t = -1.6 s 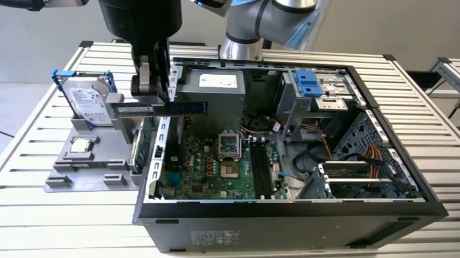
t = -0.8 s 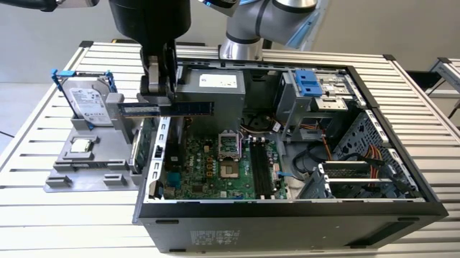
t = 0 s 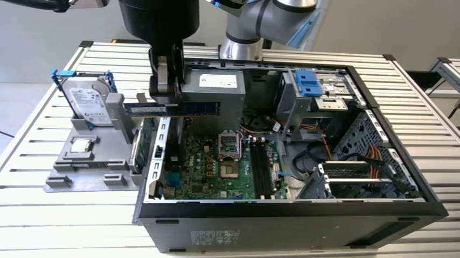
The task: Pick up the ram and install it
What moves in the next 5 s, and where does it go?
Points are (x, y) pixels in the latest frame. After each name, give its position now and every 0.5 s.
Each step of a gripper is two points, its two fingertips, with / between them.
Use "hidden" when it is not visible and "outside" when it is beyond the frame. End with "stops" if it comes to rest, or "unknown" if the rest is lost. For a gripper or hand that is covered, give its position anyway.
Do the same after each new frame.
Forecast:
blue RAM stick: (172, 110) (177, 110) (181, 110) (185, 110) (188, 110) (192, 110) (196, 110) (200, 110) (204, 110) (208, 110) (213, 110)
gripper: (175, 110)/(175, 110) (179, 110)/(179, 110) (184, 110)/(184, 110) (188, 110)/(188, 110) (191, 110)/(191, 110) (195, 110)/(195, 110) (199, 111)/(199, 111) (203, 111)/(203, 111) (207, 111)/(207, 111) (211, 111)/(211, 111) (215, 111)/(215, 111)

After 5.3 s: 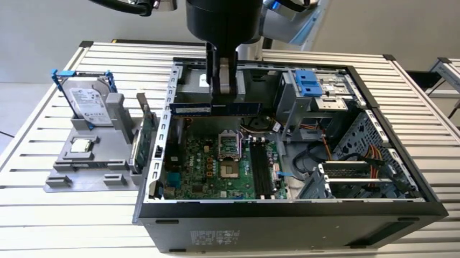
blue RAM stick: (216, 110) (220, 110) (225, 110) (231, 110) (235, 110) (240, 110) (245, 110) (249, 110) (254, 110) (259, 110) (265, 110)
gripper: (218, 111)/(218, 111) (222, 111)/(222, 111) (226, 111)/(226, 111) (232, 111)/(232, 111) (237, 111)/(237, 111) (241, 111)/(241, 111) (245, 111)/(245, 111) (250, 111)/(250, 111) (254, 111)/(254, 111) (259, 111)/(259, 111) (264, 111)/(264, 111)

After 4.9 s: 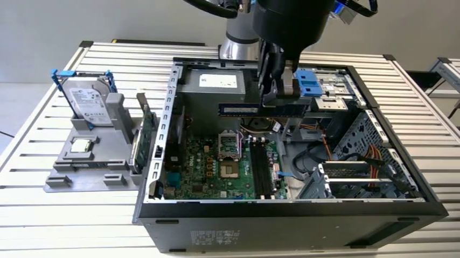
blue RAM stick: (263, 110) (271, 110) (279, 110) (285, 110) (289, 111) (290, 111) (290, 111) (290, 111) (290, 109) (289, 107) (288, 106)
gripper: (263, 111)/(263, 111) (272, 112)/(272, 112) (278, 112)/(278, 112) (284, 112)/(284, 112) (288, 112)/(288, 112) (290, 112)/(290, 112) (290, 112)/(290, 112) (291, 112)/(291, 112) (290, 111)/(290, 111) (288, 108)/(288, 108) (288, 106)/(288, 106)

